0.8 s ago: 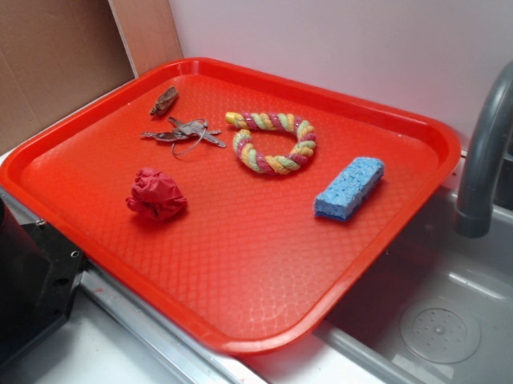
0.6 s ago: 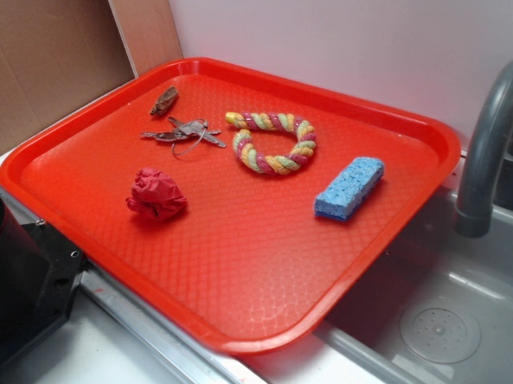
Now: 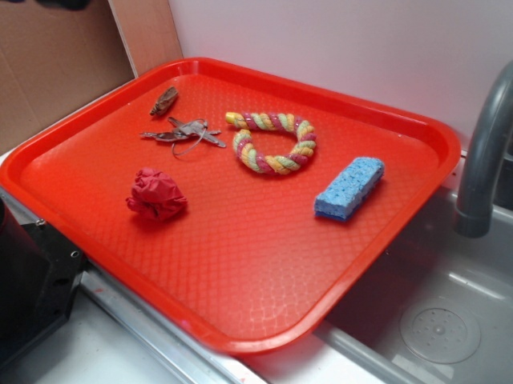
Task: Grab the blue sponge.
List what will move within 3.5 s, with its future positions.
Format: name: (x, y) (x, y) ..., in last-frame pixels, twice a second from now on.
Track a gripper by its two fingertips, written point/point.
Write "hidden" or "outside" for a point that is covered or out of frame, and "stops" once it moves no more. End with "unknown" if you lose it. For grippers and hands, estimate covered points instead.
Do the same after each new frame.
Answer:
blue sponge: (350, 189) (350, 189) (350, 189) (350, 189) (350, 189) (345, 188) (297, 122) (250, 58)
robot's right gripper: (28, 2)/(78, 6) (141, 45)/(207, 48) (235, 107)/(305, 113) (276, 149)/(348, 160) (305, 181)/(374, 197) (316, 198)/(366, 210) (299, 169)/(341, 181) (210, 60)/(245, 69)

